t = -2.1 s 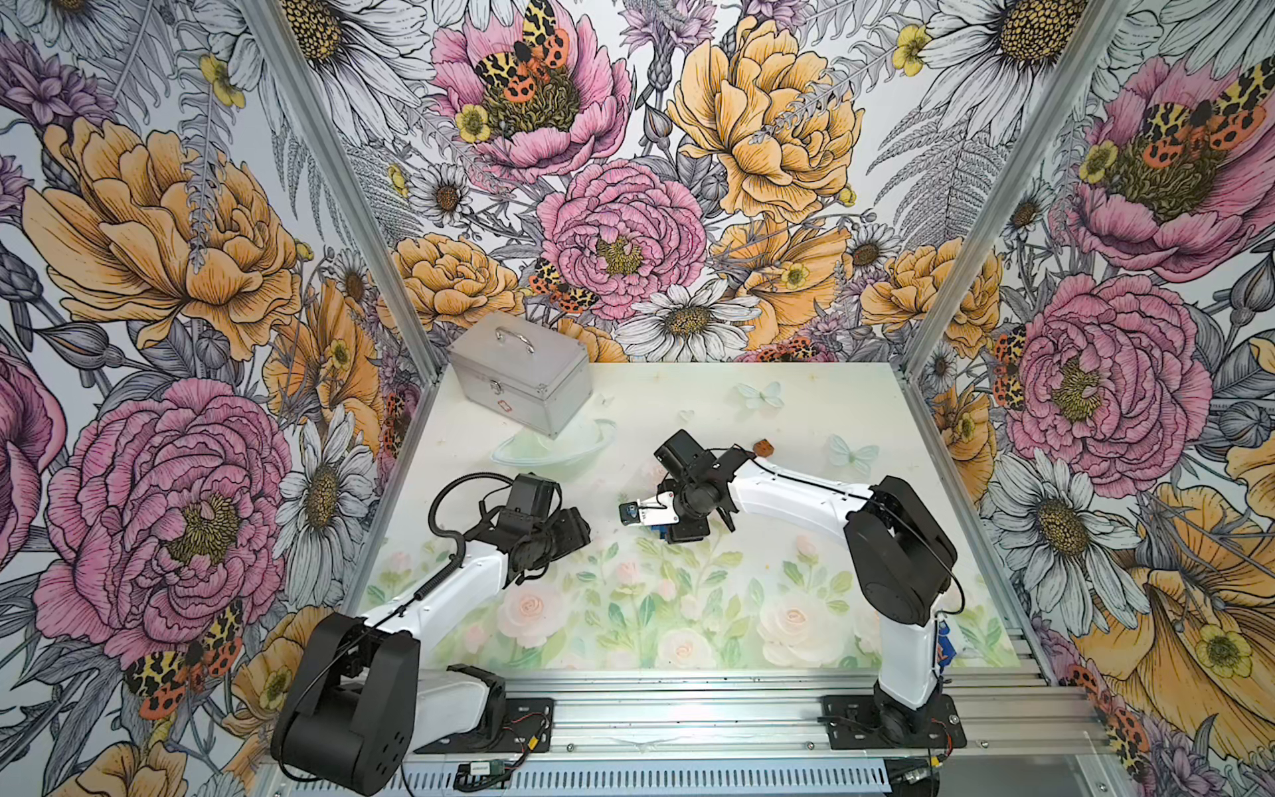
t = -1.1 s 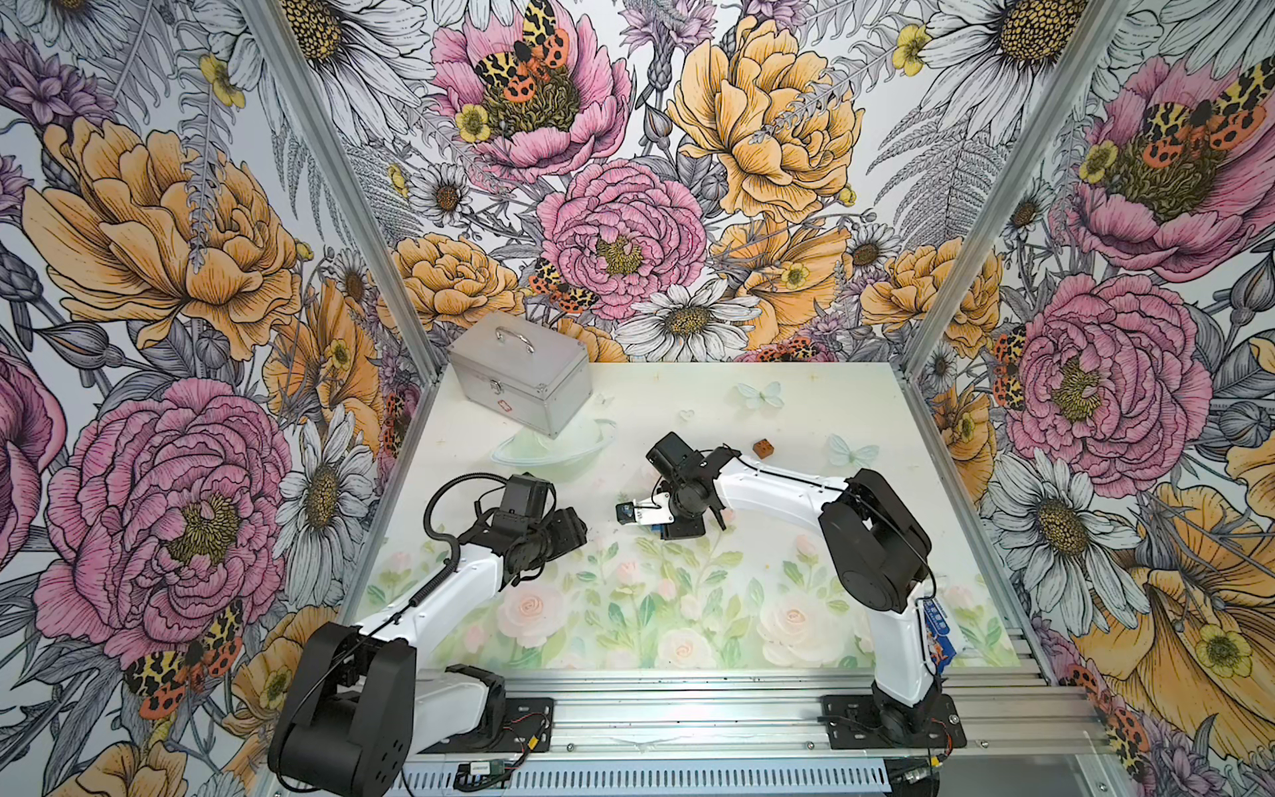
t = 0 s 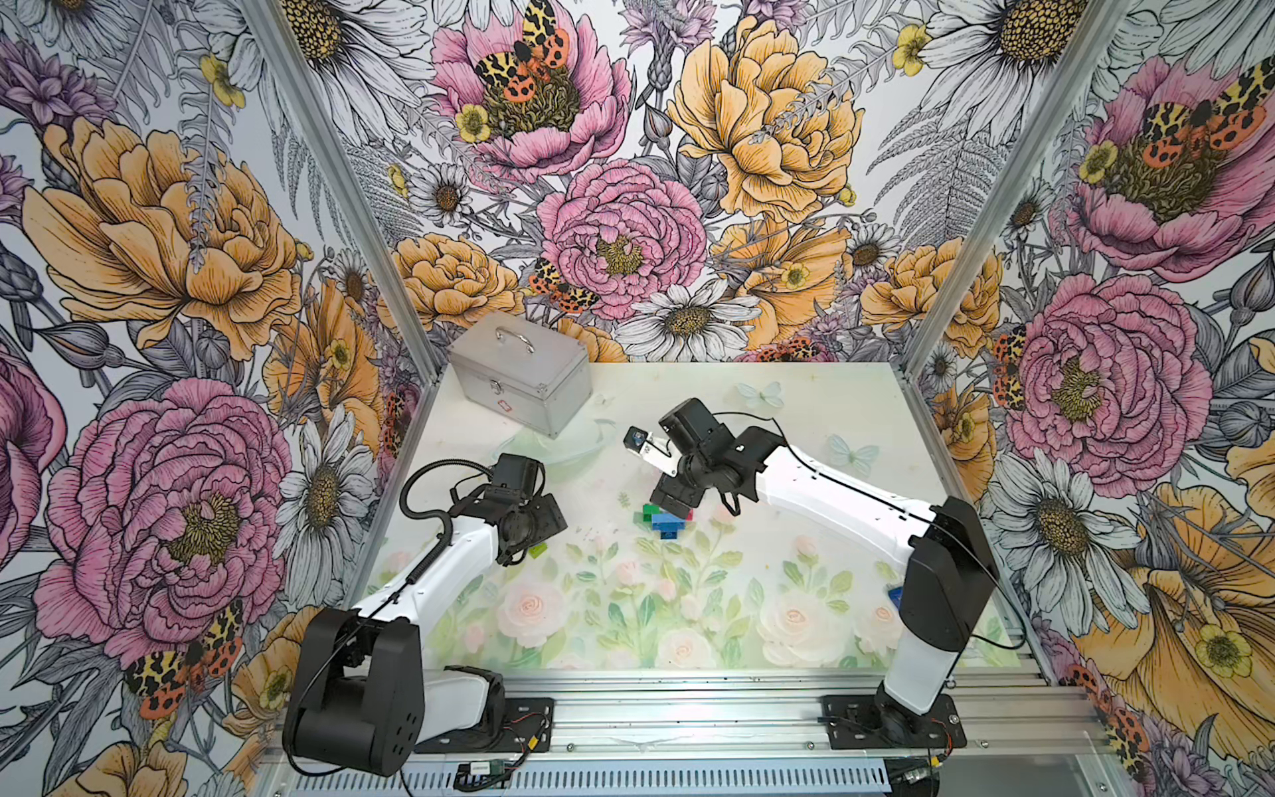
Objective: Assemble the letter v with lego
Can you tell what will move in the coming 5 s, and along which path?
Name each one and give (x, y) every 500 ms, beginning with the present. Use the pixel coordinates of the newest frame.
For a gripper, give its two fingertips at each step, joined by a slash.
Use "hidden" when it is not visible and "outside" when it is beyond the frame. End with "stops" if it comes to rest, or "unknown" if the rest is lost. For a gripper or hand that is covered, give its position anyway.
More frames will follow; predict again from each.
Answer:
lime green lego brick: (536, 548) hidden hidden (616, 480) (653, 492) (659, 494) (685, 480) hidden hidden hidden hidden
left gripper: (526, 552)/(560, 530) (529, 557)/(553, 543) (570, 527)/(585, 514) (620, 488)/(626, 474) (661, 500)/(663, 486) (665, 500)/(667, 488) (640, 492)/(659, 478) (637, 504)/(647, 488) (634, 516)/(634, 498) (632, 528)/(622, 508) (636, 536)/(627, 516)
right gripper: (653, 500)/(683, 518) (725, 503)/(727, 477) (713, 519)/(720, 485) (681, 538)/(701, 506) (669, 520)/(671, 488) (661, 506)/(665, 486) (681, 492)/(691, 474) (680, 498)/(687, 480) (679, 504)/(682, 485) (677, 510)/(677, 490) (689, 523)/(694, 508)

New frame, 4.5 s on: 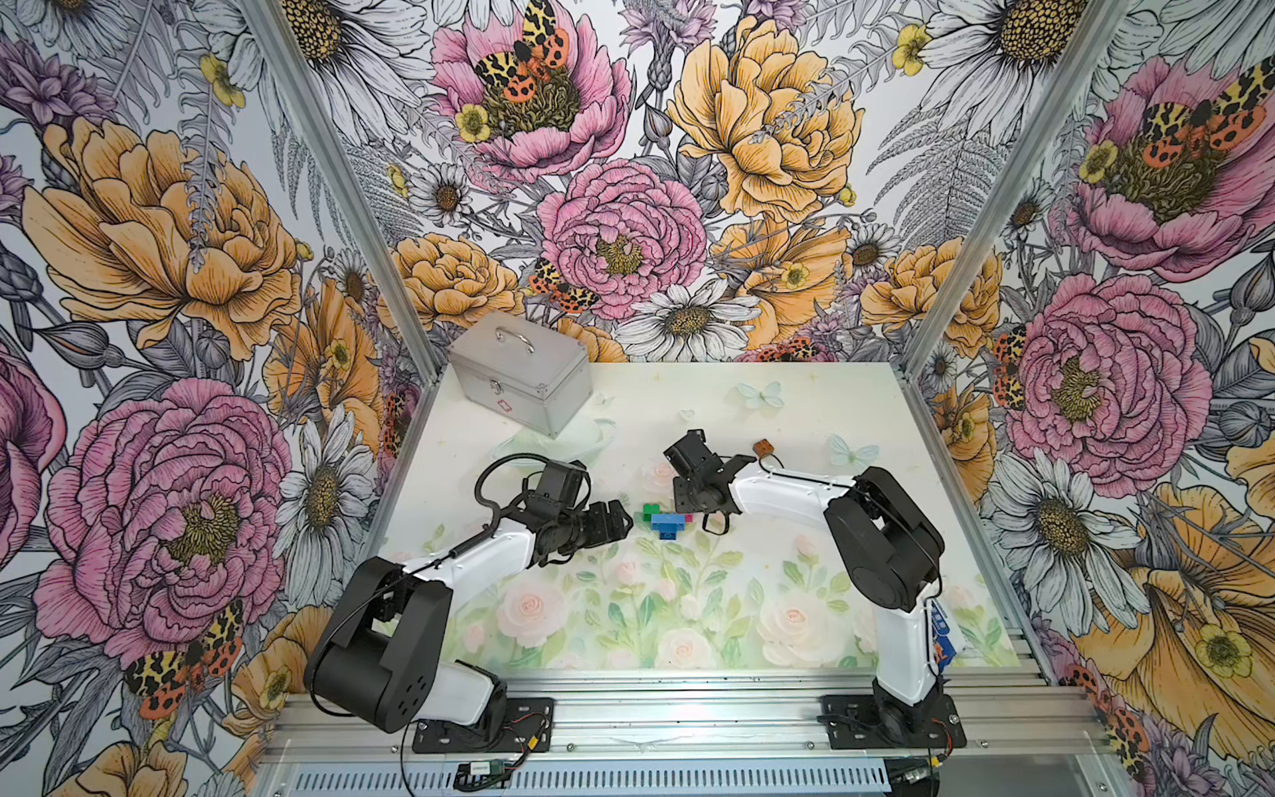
left gripper: (632, 528)/(622, 508) (636, 536)/(627, 516) (640, 545)/(633, 525) (642, 548)/(637, 527) (647, 544)/(643, 522) (652, 537)/(647, 515) stops
right gripper: (677, 510)/(677, 490) (689, 523)/(694, 508) (701, 537)/(711, 527) (700, 534)/(712, 526) (693, 524)/(705, 516) stops

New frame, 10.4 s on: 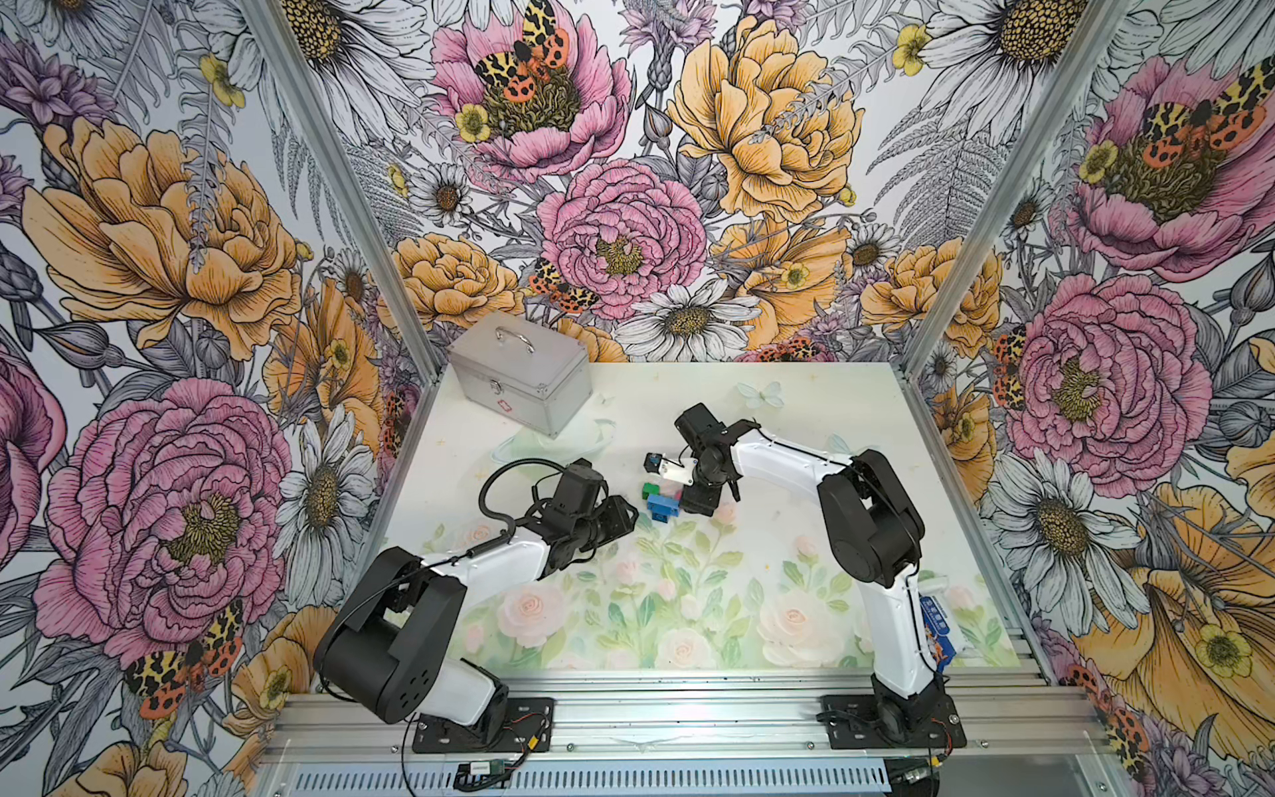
orange lego brick: hidden hidden (763, 448) hidden hidden hidden hidden hidden (667, 490) hidden hidden
left gripper: (635, 524)/(626, 502) (624, 512)/(614, 490) (616, 508)/(602, 486) (614, 506)/(598, 485) (612, 504)/(595, 484) (610, 502)/(592, 482) (633, 501)/(622, 481) (657, 499)/(653, 481) (659, 495)/(660, 478) (614, 485)/(620, 470) (624, 488)/(638, 476)
right gripper: (681, 508)/(693, 500) (689, 482)/(713, 496) (763, 440)/(761, 412) (753, 452)/(752, 427) (743, 463)/(742, 442) (733, 474)/(733, 456) (709, 484)/(711, 466) (686, 494)/(689, 476) (673, 501)/(681, 480) (707, 505)/(724, 469) (782, 502)/(772, 461)

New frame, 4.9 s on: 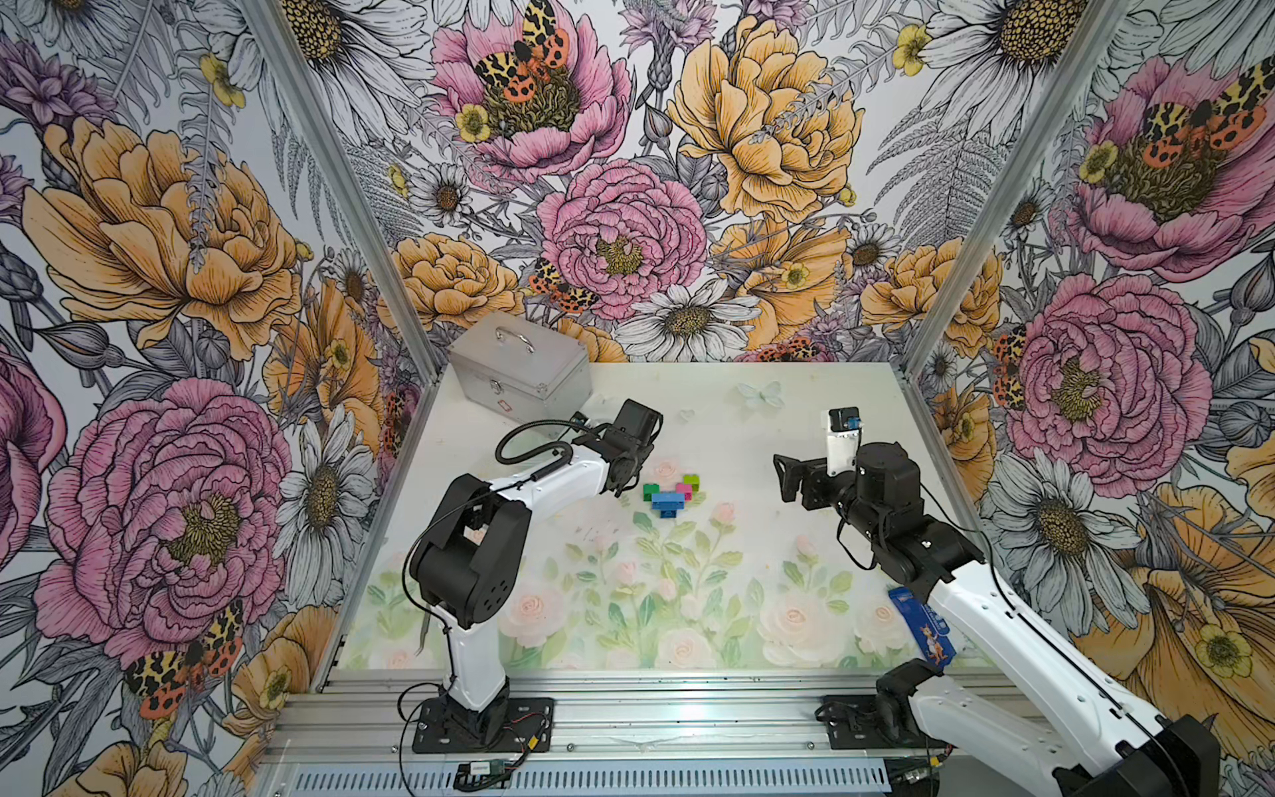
left gripper: (624, 488)/(637, 476) (624, 487)/(639, 473) (625, 485)/(641, 470) (627, 486)/(643, 470) (631, 490)/(647, 474) (636, 487)/(652, 470) (632, 479)/(648, 460) (624, 474)/(635, 453) (619, 468)/(621, 445) stops
right gripper: (785, 500)/(775, 458) (770, 512)/(760, 472) (756, 523)/(746, 486) (747, 530)/(738, 495) (748, 531)/(740, 496) (747, 534)/(739, 498) (716, 541)/(711, 506) (684, 540)/(682, 508) (676, 526)/(674, 497) (671, 514)/(668, 487) (669, 505)/(664, 480)

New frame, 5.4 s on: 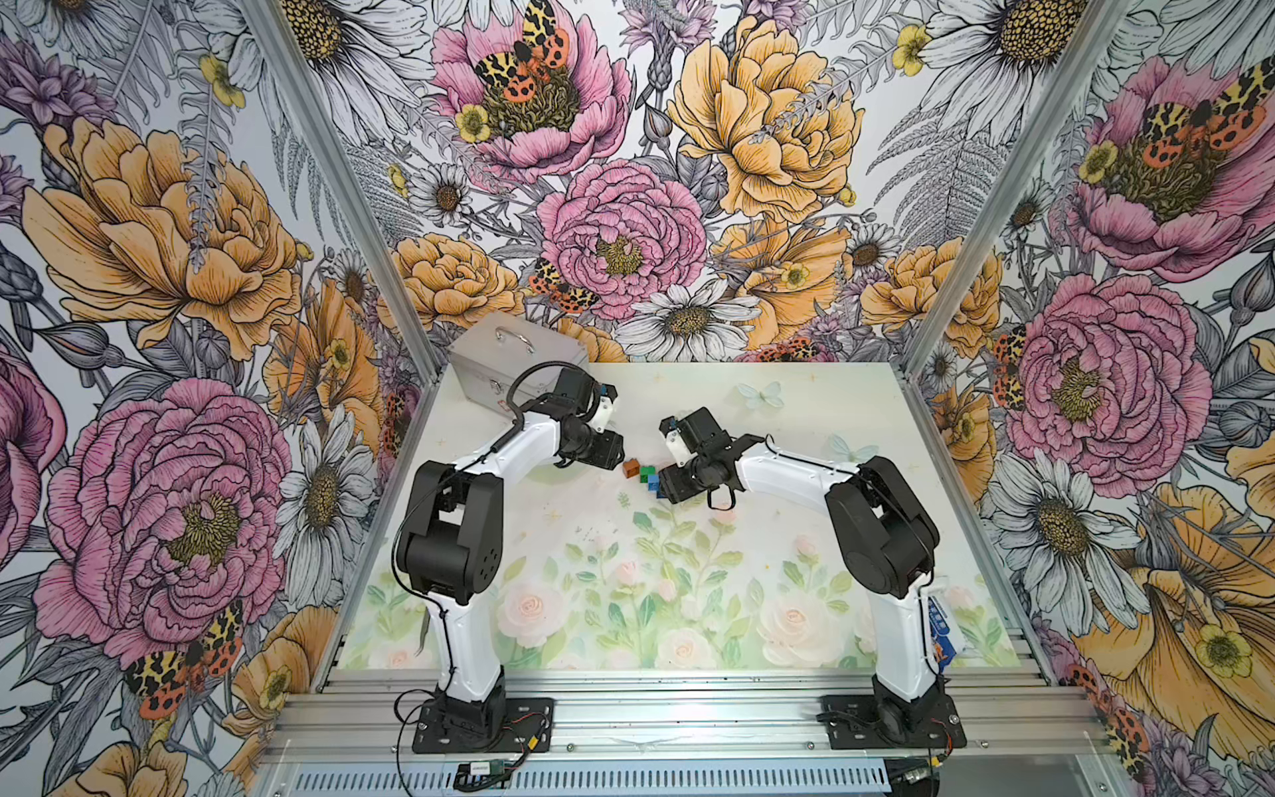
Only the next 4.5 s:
left gripper: (616, 468)/(622, 446) (616, 470)/(622, 448) (609, 483)/(612, 461) (614, 477)/(614, 456) (621, 471)/(620, 451) (623, 469)/(620, 449) (623, 461)/(619, 442) (630, 449)/(626, 431) (637, 450)/(634, 432) (633, 427)/(630, 406)
right gripper: (667, 498)/(661, 474) (671, 495)/(665, 471) (675, 481)/(672, 457) (677, 469)/(676, 446) (678, 465)/(680, 443) (679, 463)/(681, 442) (674, 464)/(677, 443) (669, 466)/(673, 444) (669, 466)/(673, 444) (686, 473)/(688, 449)

